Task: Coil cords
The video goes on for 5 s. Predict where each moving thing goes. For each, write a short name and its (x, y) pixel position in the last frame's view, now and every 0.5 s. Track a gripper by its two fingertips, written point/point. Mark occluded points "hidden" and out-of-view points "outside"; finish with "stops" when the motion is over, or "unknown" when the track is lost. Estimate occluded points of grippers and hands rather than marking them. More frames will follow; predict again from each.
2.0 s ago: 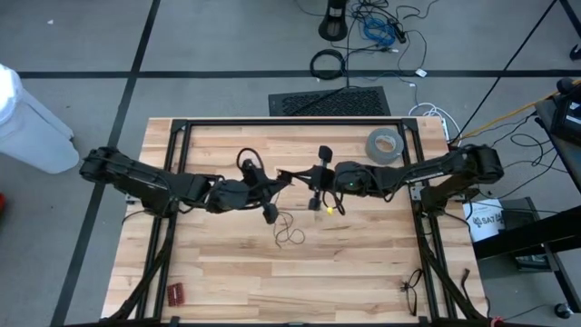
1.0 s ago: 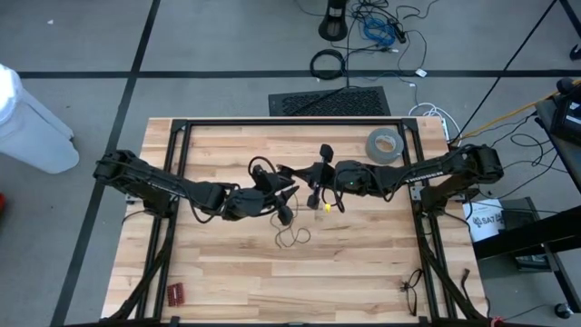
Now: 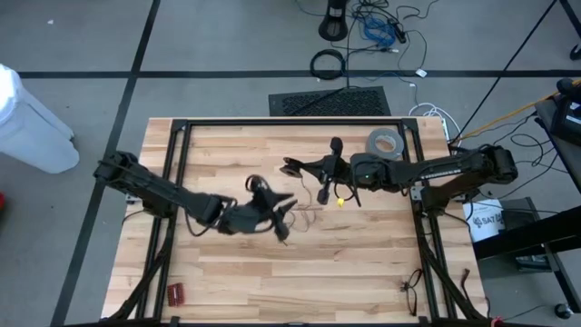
black spool: (291, 167) (306, 176) (312, 177) (318, 178) (320, 179) (320, 180) (321, 181) (321, 183) (321, 184) stops
thin cord: (298, 214) (303, 210) (309, 210) (314, 211) (317, 211) (318, 211) (315, 210) (311, 208) (308, 207) (304, 202) (299, 199)
robot's left gripper: (294, 194)/(297, 200) (303, 234)/(306, 240) (314, 214)/(317, 220) (326, 210)/(328, 217) (322, 207)/(324, 214) (322, 199)/(326, 214) (323, 199)/(326, 211) (323, 201)/(323, 203) (315, 195)/(315, 195) (305, 188)/(305, 188) (293, 185)/(293, 185)
robot's right gripper: (299, 166)/(299, 166) (312, 173)/(312, 173) (325, 174)/(325, 174) (326, 174)/(326, 174) (326, 176)/(326, 176) (326, 176)/(326, 176) (326, 176)/(326, 176) (326, 176)/(326, 176) (327, 181)/(327, 181) stops

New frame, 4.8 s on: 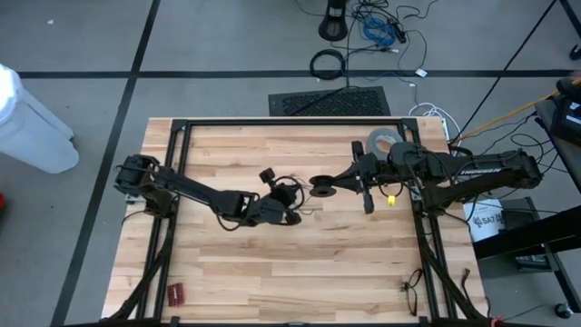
black spool: (322, 186) (323, 188) (322, 189) (317, 192) (315, 193) (314, 193) (314, 193) (312, 192) (312, 194) (312, 198) (312, 202)
thin cord: (301, 199) (296, 199) (302, 208) (307, 212) stops
robot's left gripper: (300, 184)/(300, 184) (291, 193)/(291, 193) (286, 209)/(288, 215) (292, 199)/(295, 208) (301, 193)/(304, 202) (307, 199)/(308, 208) (307, 197)/(307, 198) (306, 199)/(306, 199) (304, 199)/(304, 199) (305, 205)/(305, 205) (305, 207)/(305, 207)
robot's right gripper: (328, 183)/(328, 183) (329, 184)/(329, 184) (328, 186)/(328, 186) (323, 188)/(323, 188) (321, 190)/(321, 190) (320, 192)/(320, 192) (320, 191)/(320, 191) (324, 195)/(323, 191) (328, 193)/(327, 186) (322, 197)/(321, 186) (318, 202)/(316, 190)

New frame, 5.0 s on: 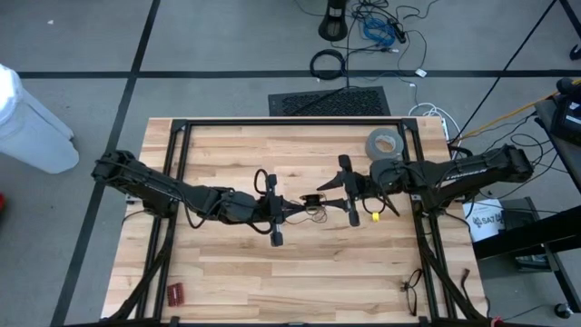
black spool: (312, 202) (312, 203) (312, 203) (314, 203) (324, 191) (327, 189) (328, 190) (329, 190) (329, 191) (325, 193) (320, 196)
thin cord: (309, 213) (309, 213) (309, 213) (308, 213) (310, 214) (312, 214) (314, 214) (313, 213) (312, 210) (304, 209) (295, 208)
robot's left gripper: (305, 207)/(305, 207) (306, 207)/(306, 207) (307, 203)/(307, 206) (298, 194)/(300, 206) (288, 190)/(292, 202) (317, 204)/(320, 216) (325, 209)/(327, 221) (325, 210)/(327, 221) (318, 206)/(318, 206) (298, 205)/(298, 206) (280, 200)/(280, 200)
robot's right gripper: (318, 202)/(316, 190) (317, 199)/(317, 199) (318, 200)/(318, 200) (320, 198)/(320, 198) (331, 187)/(331, 187) (336, 183)/(336, 183) (336, 185)/(336, 185) (336, 185)/(336, 185) (336, 186)/(336, 186) (333, 189)/(333, 189) (328, 192)/(328, 192)

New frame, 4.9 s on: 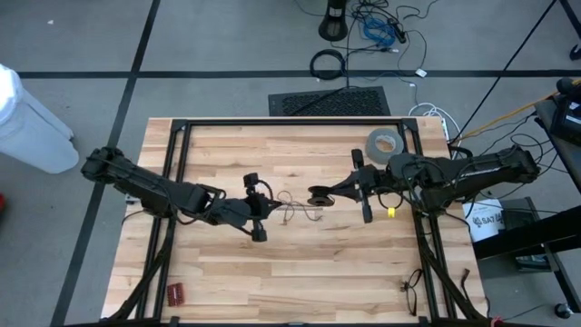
thin cord: (295, 208) (296, 209) (298, 210) (304, 213) (304, 214) (292, 215) (289, 230) (288, 235) stops
robot's left gripper: (282, 202)/(282, 202) (284, 204)/(284, 204) (286, 204)/(286, 204) (301, 209)/(301, 209) (296, 205)/(296, 205) (282, 209)/(282, 217) (306, 212)/(307, 222) (317, 214)/(318, 229) (324, 206)/(329, 225) (326, 207)/(331, 226) (329, 208)/(332, 226)

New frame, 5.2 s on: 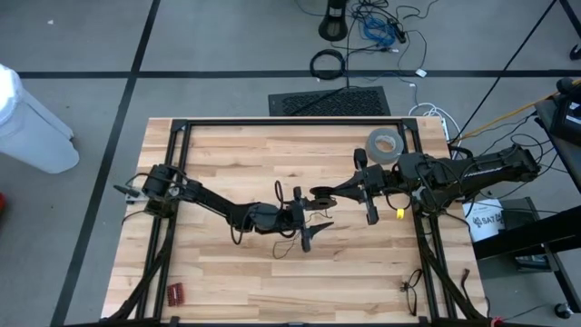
black spool: (323, 197) (323, 197) (323, 197) (323, 197) (323, 197) (323, 198) (314, 192) (304, 187) (296, 179) (294, 176) (300, 176)
thin cord: (289, 235) (289, 235) (289, 235) (288, 235) (282, 232) (279, 228) (279, 224) (279, 221) (281, 222) (282, 224) (285, 223)
robot's left gripper: (329, 207)/(332, 223) (330, 210)/(332, 223) (330, 214)/(331, 219) (330, 217)/(330, 217) (312, 206)/(312, 206) (288, 199)/(288, 199) (281, 193)/(281, 193) (288, 187)/(288, 187) (304, 188)/(304, 188) (310, 192)/(310, 192) (310, 192)/(312, 197)
robot's right gripper: (330, 192)/(330, 192) (330, 192)/(330, 192) (330, 192)/(330, 192) (330, 192)/(330, 192) (330, 192)/(330, 192) (330, 194)/(330, 194) (329, 194)/(329, 194) (311, 184)/(311, 184) (300, 174)/(300, 174) (302, 172)/(302, 172) (307, 174)/(307, 174)

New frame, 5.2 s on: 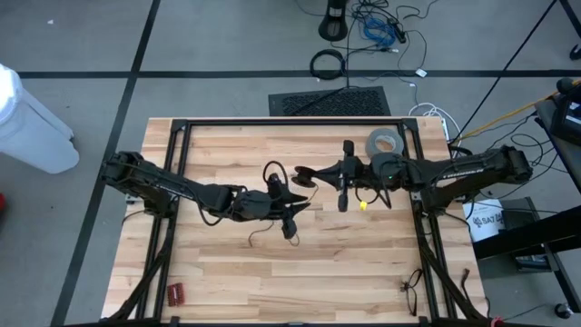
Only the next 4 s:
black spool: (304, 176) (316, 187) (318, 190) stops
thin cord: (287, 223) (303, 218) (308, 223) stops
robot's left gripper: (308, 197)/(310, 202) (304, 211)/(306, 217) (317, 209)/(319, 215) (317, 217)/(318, 220) (311, 221)/(314, 229) (306, 219)/(307, 228) (309, 213)/(311, 221) (310, 215)/(311, 223) (315, 215)/(316, 224)
robot's right gripper: (312, 174)/(312, 174) (323, 183)/(323, 183) (325, 185)/(325, 185) stops

